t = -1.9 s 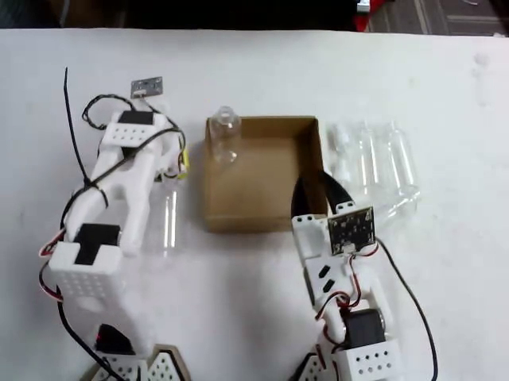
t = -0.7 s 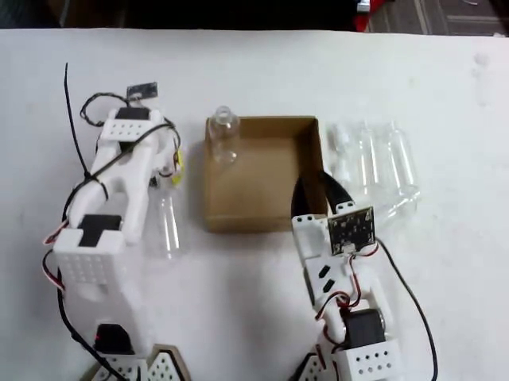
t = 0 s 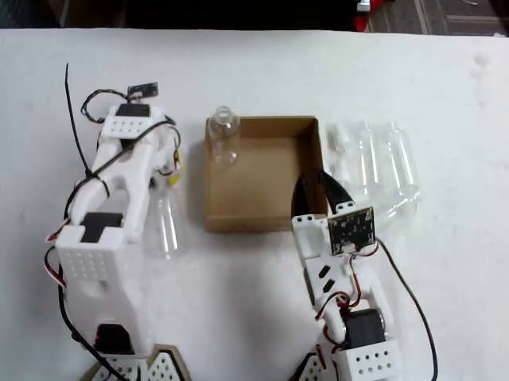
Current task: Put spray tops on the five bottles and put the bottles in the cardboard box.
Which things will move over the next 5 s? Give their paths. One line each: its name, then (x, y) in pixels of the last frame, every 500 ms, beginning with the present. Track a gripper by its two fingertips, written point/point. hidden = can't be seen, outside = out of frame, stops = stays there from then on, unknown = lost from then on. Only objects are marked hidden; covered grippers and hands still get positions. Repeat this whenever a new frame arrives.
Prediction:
clear plastic bottle: (164, 218) (163, 218) (162, 213) (160, 206) (165, 199) (180, 186) (175, 165) (215, 169) (229, 178) (231, 187) (228, 187)
left gripper: (152, 187)/(171, 186) (152, 187)/(170, 186) (151, 179)/(169, 179) (150, 169)/(169, 169) (153, 157)/(172, 157) (155, 147)/(173, 145) (144, 138)/(162, 137) (204, 151)/(225, 160) (227, 158)/(247, 167) (235, 163)/(252, 170) (229, 163)/(246, 170)

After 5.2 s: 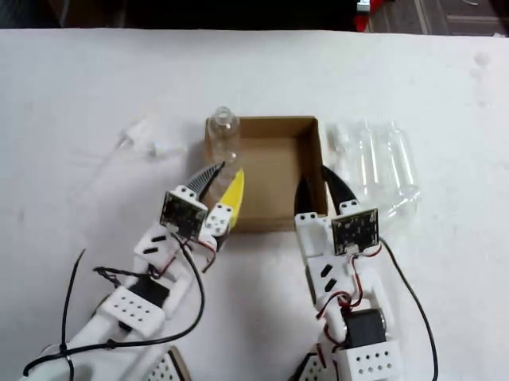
left gripper: (225, 161)/(242, 168) (225, 164)/(243, 171) (220, 170)/(258, 186) (217, 157)/(257, 168) (161, 149)/(200, 148) (138, 145)/(175, 139) (134, 145)/(142, 144) (134, 145)/(142, 144) (134, 147)/(141, 146) (95, 157)/(103, 156) (134, 202)/(142, 201)

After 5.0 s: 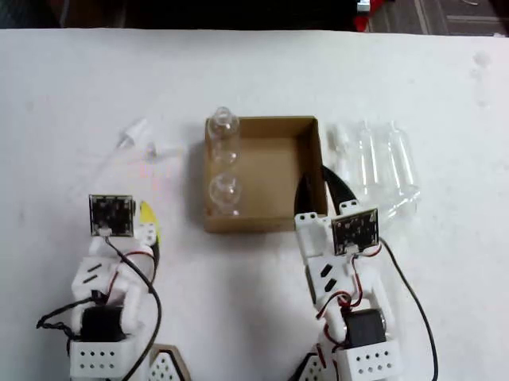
left gripper: (134, 202)/(142, 201) (139, 208)/(147, 206) (142, 211)/(150, 211) (145, 215)/(152, 216) stops
right gripper: (306, 172)/(322, 165) (306, 172)/(322, 165) (302, 173)/(319, 167) (298, 174)/(315, 170) (301, 174)/(318, 169) (308, 172)/(325, 166) (315, 170)/(332, 164) (328, 162)/(345, 158) (341, 159)/(358, 156) (364, 156)/(382, 155) (416, 133)/(436, 135)

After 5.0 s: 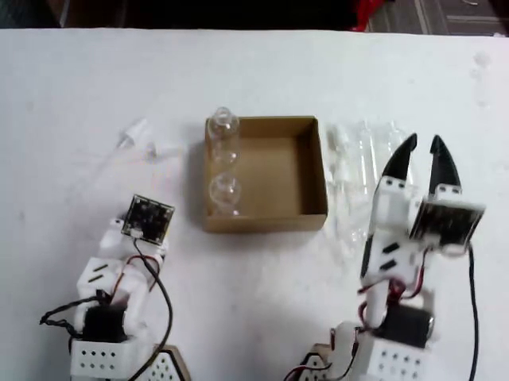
right gripper: (416, 133)/(436, 135) (430, 141)/(449, 145) (420, 176)/(439, 183) (414, 184)/(432, 197) (410, 190)/(426, 204) (407, 190)/(423, 205) (405, 192)/(421, 207) (404, 194)/(419, 209) (403, 196)/(417, 210) (405, 197)/(416, 209) (405, 190)/(415, 202)

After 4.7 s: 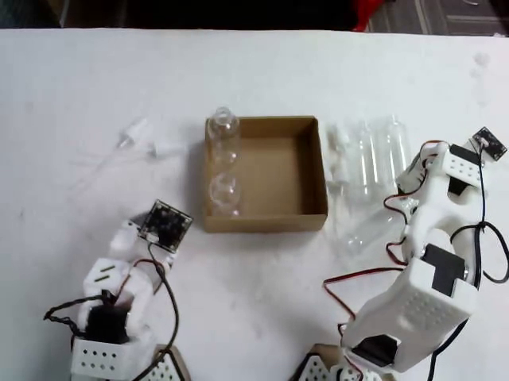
clear plastic bottle: (379, 225) (380, 217) (373, 196) (385, 179) (356, 169) (327, 159) (289, 135) (267, 142) (264, 149) stops
right gripper: (406, 198)/(415, 209) (404, 185)/(414, 197) (395, 160)/(406, 171) (414, 143)/(426, 153) (376, 128)/(390, 132) (337, 113)/(353, 111) (287, 99)/(304, 96) (253, 120)/(269, 114) (249, 129)/(265, 123) (249, 132)/(265, 126) (249, 134)/(265, 127)

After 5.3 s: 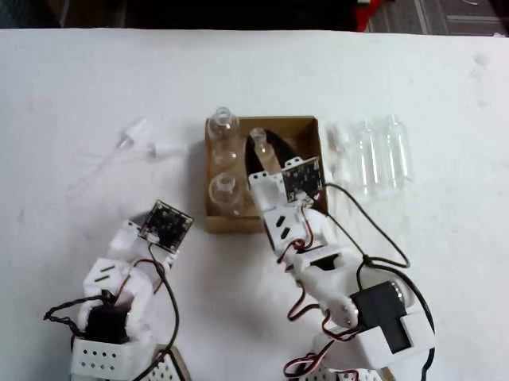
right gripper: (250, 136)/(266, 129) (250, 136)/(266, 129) (253, 136)/(283, 126) (253, 139)/(287, 127) (251, 141)/(286, 128) (251, 148)/(284, 135) (251, 148)/(282, 138) (248, 149)/(263, 143) (248, 141)/(264, 135) (251, 136)/(266, 130) (251, 137)/(266, 131)

